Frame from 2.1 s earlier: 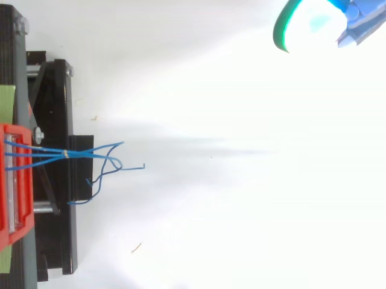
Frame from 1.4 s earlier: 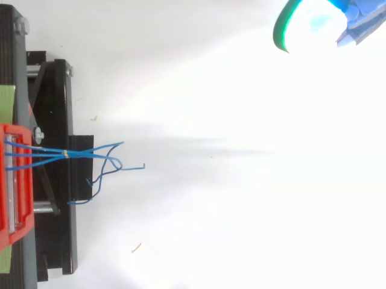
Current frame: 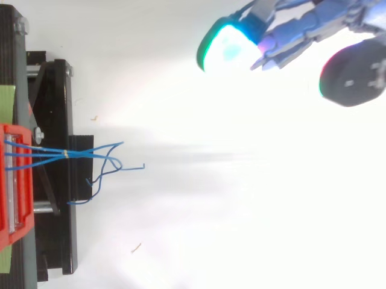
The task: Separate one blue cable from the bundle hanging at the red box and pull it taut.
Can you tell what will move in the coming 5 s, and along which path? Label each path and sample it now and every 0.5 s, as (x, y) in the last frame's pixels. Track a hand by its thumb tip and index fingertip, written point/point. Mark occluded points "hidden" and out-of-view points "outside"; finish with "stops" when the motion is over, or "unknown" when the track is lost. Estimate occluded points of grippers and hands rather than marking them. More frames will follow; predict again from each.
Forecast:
blue cable: (86, 157) (86, 157) (86, 157) (86, 157) (86, 157) (86, 157) (87, 172) (88, 187) (90, 176) (92, 169) (91, 173)
blue cable with tape marker: (75, 158) (75, 158) (75, 158) (75, 158) (75, 158) (75, 158) (76, 172) (78, 186) (77, 175) stops
blue cable: (80, 159) (80, 159) (80, 159) (80, 159) (80, 159) (80, 159) (83, 173) (86, 188) (87, 179) (89, 173) (89, 176)
five-fingered robot hand: (323, 87)/(217, 72) (278, 94)/(189, 75) (252, 100)/(174, 79) (229, 121)/(156, 93) (148, 149)/(96, 126) (123, 175)/(76, 160) (125, 205)/(68, 198) (134, 230)/(64, 230) (135, 203)/(69, 206) (131, 190)/(77, 192) (128, 192)/(77, 197)

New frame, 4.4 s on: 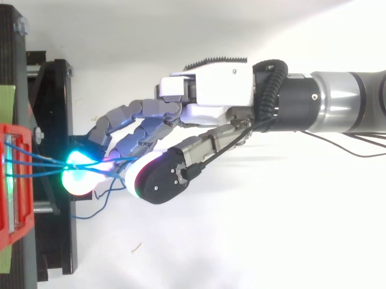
blue cable: (92, 169) (91, 172) (91, 175) (91, 179) (93, 172) (94, 166) (95, 155) (95, 150) (98, 144) (99, 148) (100, 153)
blue cable with tape marker: (78, 170) (78, 172) (77, 174) (77, 176) (78, 172) (79, 169) (80, 156) (80, 149) (81, 142) (82, 145) (82, 148)
blue cable: (89, 172) (89, 175) (90, 178) (90, 181) (94, 179) (97, 177) (96, 161) (96, 153) (98, 145) (102, 149) (103, 154)
five-fingered robot hand: (132, 189)/(77, 191) (128, 191)/(77, 196) (124, 193)/(78, 200) (121, 196)/(78, 205) (118, 194)/(76, 206) (116, 193)/(73, 206) (120, 175)/(82, 186) (118, 160)/(85, 177) (118, 150)/(93, 170) (117, 165)/(101, 177) (117, 174)/(108, 183)

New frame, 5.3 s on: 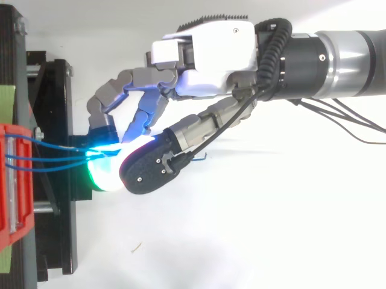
blue cable: (101, 156) (102, 159) (104, 163) (105, 164) (105, 166) (105, 167) (105, 169) (105, 170) stops
blue cable with tape marker: (82, 151) (82, 153) (82, 156) (81, 162) (81, 163) (81, 165) (80, 168) (80, 171) (80, 176) (77, 185) (75, 193)
blue cable: (105, 157) (108, 161) (110, 166) (113, 169) (113, 170) (112, 172) (112, 174) (111, 177) (111, 180) stops
five-fingered robot hand: (120, 180)/(109, 187) (116, 179)/(114, 190) (113, 181)/(118, 194) (127, 186)/(118, 196) (122, 188)/(118, 197) (118, 190)/(116, 199) (114, 191)/(115, 201) (121, 201)/(114, 202) (134, 216)/(112, 203) (129, 214)/(112, 204) (129, 215)/(111, 205)

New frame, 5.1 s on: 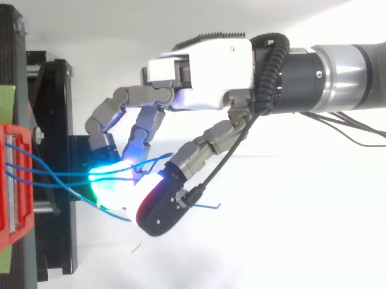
blue cable: (106, 173) (106, 173) (106, 178) (105, 183) (105, 184) (105, 184) (105, 184) (106, 179) (107, 174) stops
blue cable with tape marker: (75, 193) (76, 192) (72, 198) (70, 204) (69, 205) (69, 205) (69, 204) (72, 197) (75, 191) (73, 194) (72, 194)
blue cable: (112, 184) (109, 182) (107, 185) (103, 202) (99, 205) (99, 206) (98, 205) (96, 199) (95, 194) (102, 195) (101, 196)
five-fingered robot hand: (136, 221)/(111, 205) (109, 187)/(114, 204) (116, 202)/(111, 204) (134, 223)/(111, 206) (133, 216)/(113, 207) (120, 207)/(116, 207) (118, 207)/(117, 207) (126, 204)/(122, 197) (134, 200)/(127, 188) (136, 199)/(124, 190) (136, 190)/(125, 191)

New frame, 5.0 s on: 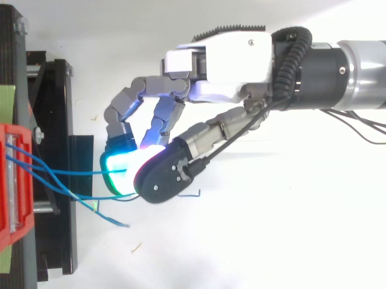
blue cable: (107, 172) (107, 173) (108, 170) (109, 168) (109, 166) (113, 161) (115, 164) (115, 174) (115, 177) (114, 180) (114, 185)
blue cable with tape marker: (72, 194) (73, 194) (75, 189) (76, 185) (76, 185) (79, 187) (78, 189) (73, 190) (72, 192) (72, 195) (71, 197)
blue cable: (101, 196) (101, 196) (103, 193) (104, 190) (101, 190) (88, 197) (77, 201) (72, 199) (71, 198) (70, 202) (69, 202)
five-fingered robot hand: (136, 190)/(125, 191) (131, 195)/(127, 192) (134, 187)/(136, 190) (135, 184)/(142, 188) (137, 188)/(143, 185) (143, 191)/(141, 181) (139, 189)/(141, 182) (127, 185)/(140, 189) (122, 188)/(134, 192) (121, 191)/(131, 199) (127, 203)/(129, 203)

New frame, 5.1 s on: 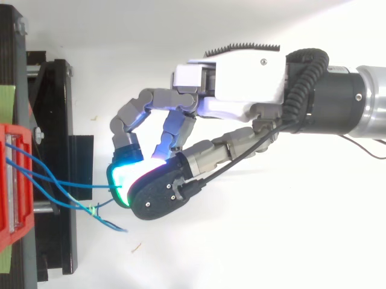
blue cable: (113, 186) (113, 187) (113, 188) (124, 184) (137, 179) (147, 172) (146, 177) (145, 184) (145, 186) (145, 189) (145, 190)
blue cable with tape marker: (71, 197) (72, 197) (72, 197) (75, 191) (79, 183) (80, 171) stops
blue cable: (69, 202) (69, 202) (69, 202) (72, 197) (75, 190) (76, 190) (75, 196) (75, 194) (74, 196) (72, 199) (72, 200)
five-fingered robot hand: (128, 206)/(128, 204) (129, 209)/(129, 205) (130, 213)/(130, 206) (158, 210)/(154, 201) (193, 206)/(184, 195) (219, 197)/(208, 188) (215, 200)/(205, 193) (211, 210)/(204, 198) (212, 214)/(204, 201) (214, 218)/(204, 204) (215, 219)/(204, 205)

